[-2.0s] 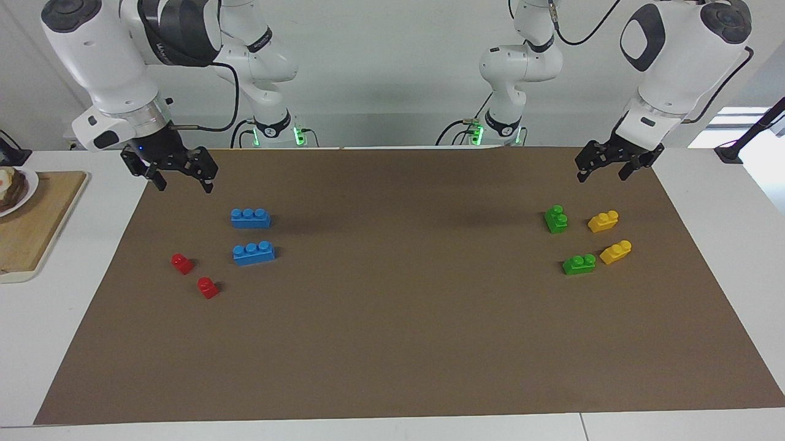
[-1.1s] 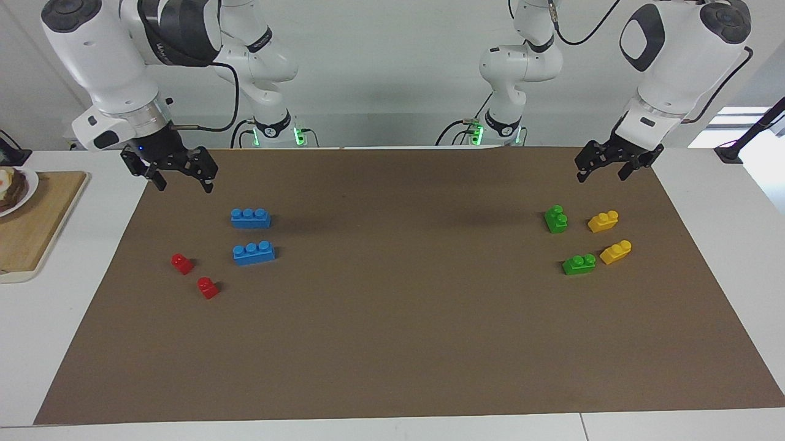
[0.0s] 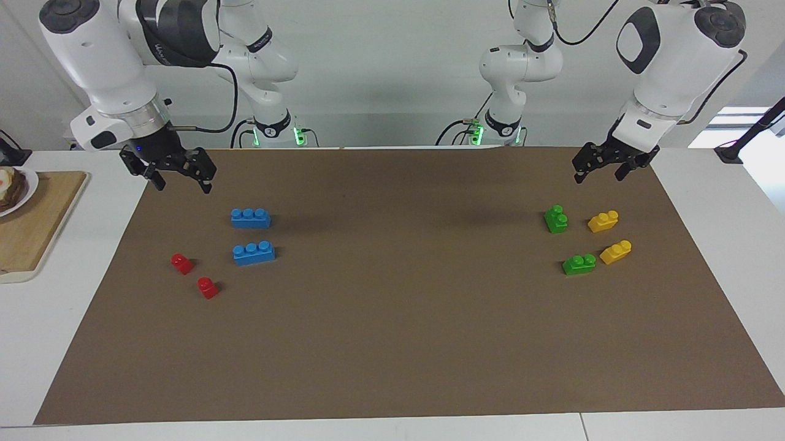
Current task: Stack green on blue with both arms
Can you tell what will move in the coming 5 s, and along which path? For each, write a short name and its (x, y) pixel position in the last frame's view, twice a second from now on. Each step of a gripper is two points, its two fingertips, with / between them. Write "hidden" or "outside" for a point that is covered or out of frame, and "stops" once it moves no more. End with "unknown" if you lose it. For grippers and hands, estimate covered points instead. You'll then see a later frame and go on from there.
robot's left gripper: (581, 180)/(618, 177) (574, 182)/(609, 178) (566, 191)/(598, 187) (556, 204)/(586, 200) (553, 220)/(582, 215) (549, 225)/(576, 219) (546, 225)/(573, 219) stops
robot's right gripper: (164, 187)/(207, 190) (172, 183)/(204, 199) (202, 184)/(208, 214) (208, 211)/(207, 242) (222, 226)/(219, 257) (231, 231)/(229, 261) (235, 235)/(232, 264) (242, 239)/(241, 267) (242, 245)/(243, 267) (245, 249)/(246, 264) (248, 253)/(247, 263)

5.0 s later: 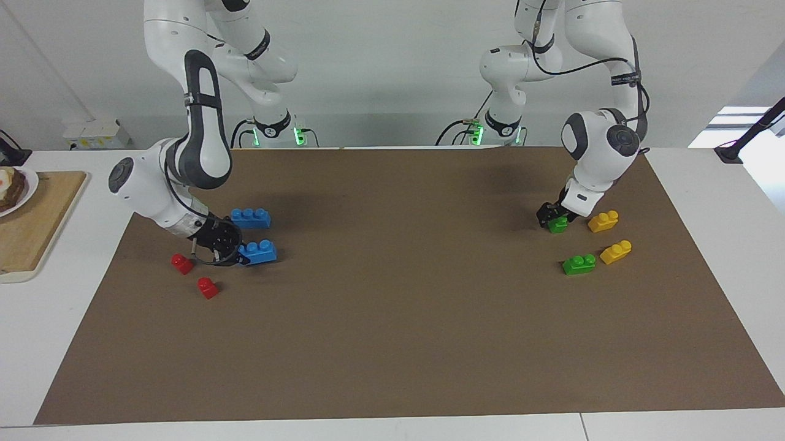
blue brick: (256, 252) (312, 242) (372, 233) (389, 233) (397, 234) stops
green brick: (556, 219) (556, 220) (564, 219) (552, 220) (524, 222) (498, 223) (452, 223) (422, 230) (410, 231) stops
robot's left gripper: (543, 226)/(568, 221) (547, 225)/(558, 223) (555, 224)/(565, 221) (553, 230)/(560, 223) (525, 234)/(528, 224) (501, 234)/(500, 223) (456, 232)/(452, 222) (424, 238)/(420, 228) (412, 241)/(409, 230) stops
robot's right gripper: (248, 253)/(248, 263) (303, 242)/(304, 253) (366, 231)/(366, 242) (381, 230)/(381, 240) (392, 233)/(392, 243) stops

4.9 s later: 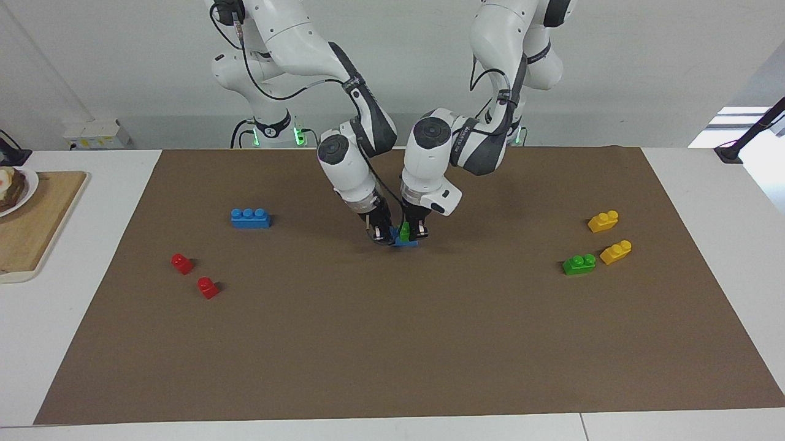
robot's left gripper: (412, 241)/(409, 230) (412, 240)/(409, 230) (407, 234)/(405, 223) (407, 232)/(405, 222) (406, 237)/(406, 227) (406, 237)/(406, 227) (416, 242)/(415, 218) (475, 232)/(467, 203) (537, 205)/(543, 178) (579, 194)/(597, 175) (585, 184)/(615, 173)
robot's right gripper: (392, 234)/(392, 244) (392, 234)/(392, 244) (392, 234)/(392, 243) (392, 233)/(392, 243) (392, 233)/(392, 243) (392, 233)/(392, 243) (390, 231)/(390, 247) (384, 226)/(383, 251) (352, 212)/(347, 242) (312, 200)/(309, 231) (255, 197)/(270, 221)

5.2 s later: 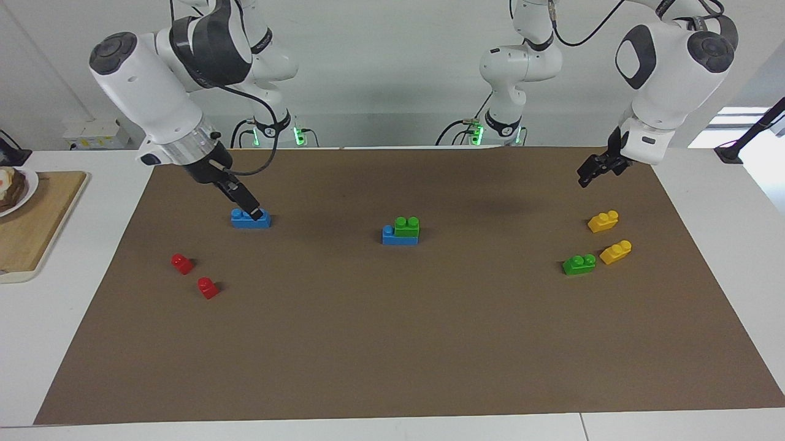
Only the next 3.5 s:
robot's left gripper: (585, 184)/(616, 172) (584, 184)/(615, 173) (580, 185)/(614, 177) (586, 191)/(621, 185) (589, 191)/(625, 186) (594, 195)/(631, 191) stops
robot's right gripper: (236, 198)/(258, 217) (185, 192)/(224, 197) (175, 187)/(219, 187) (175, 184)/(218, 183) stops

